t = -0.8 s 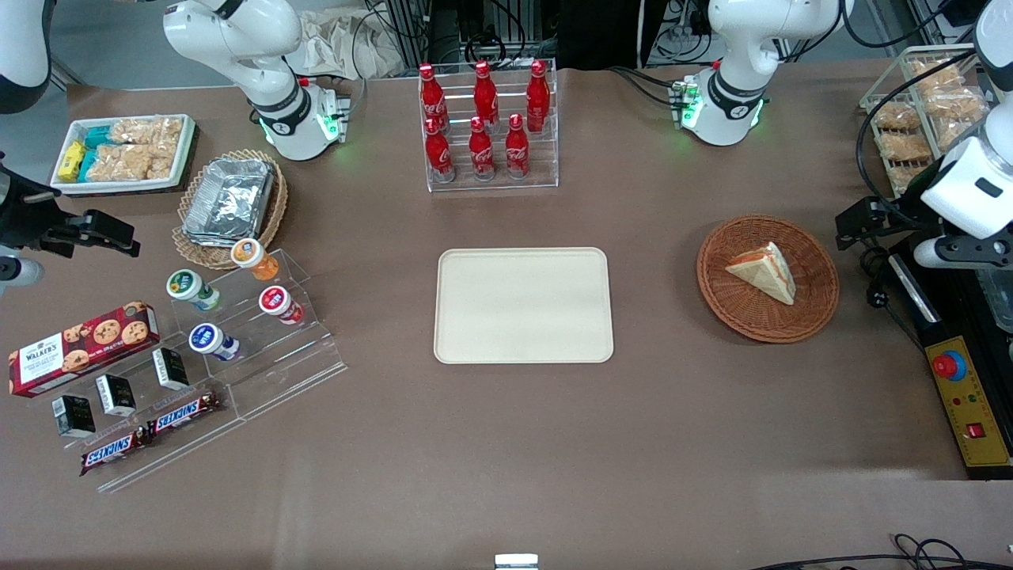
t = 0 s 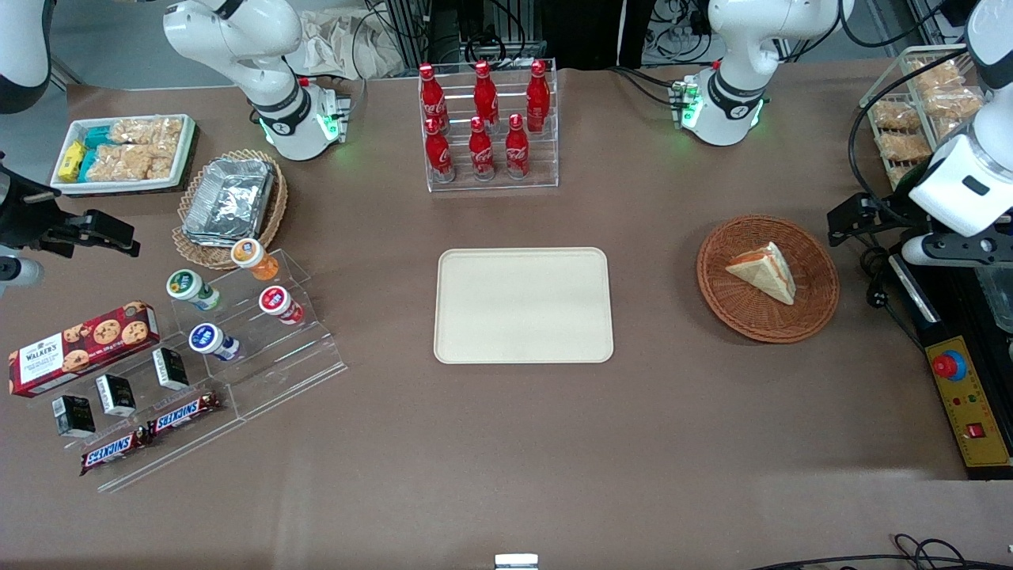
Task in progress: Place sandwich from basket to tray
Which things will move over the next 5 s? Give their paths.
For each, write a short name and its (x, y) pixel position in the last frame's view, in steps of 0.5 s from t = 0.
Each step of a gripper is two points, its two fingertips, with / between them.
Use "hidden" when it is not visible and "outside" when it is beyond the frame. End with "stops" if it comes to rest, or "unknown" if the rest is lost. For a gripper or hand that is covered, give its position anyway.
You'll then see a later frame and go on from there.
triangular sandwich: (765, 271) (765, 271) (765, 271) (765, 271) (765, 271) (765, 271) (765, 271) (765, 271) (767, 264) (731, 258) (696, 252)
gripper: (832, 242)/(897, 244) (830, 220)/(892, 217) (819, 202)/(873, 195) (809, 211)/(852, 194) (784, 244)/(810, 216) (777, 269)/(792, 236) (757, 281)/(769, 248) (755, 281)/(763, 260) (760, 270)/(766, 257) (794, 242)/(806, 229) (717, 230)/(735, 222)

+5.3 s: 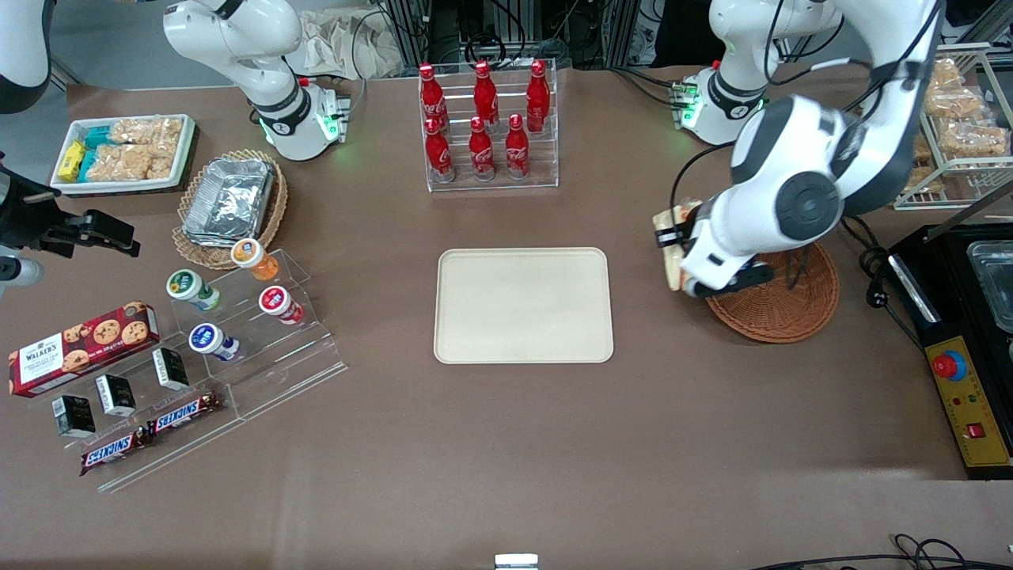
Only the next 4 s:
triangular sandwich: (674, 249) hidden hidden hidden hidden (594, 307) stops
gripper: (668, 238)/(687, 233) (614, 276)/(632, 274) (594, 289)/(611, 286) (585, 294)/(602, 292) (576, 304)/(616, 296) (613, 305)/(660, 293) (710, 302)/(763, 292) (805, 282)/(865, 277) (880, 256)/(944, 255)

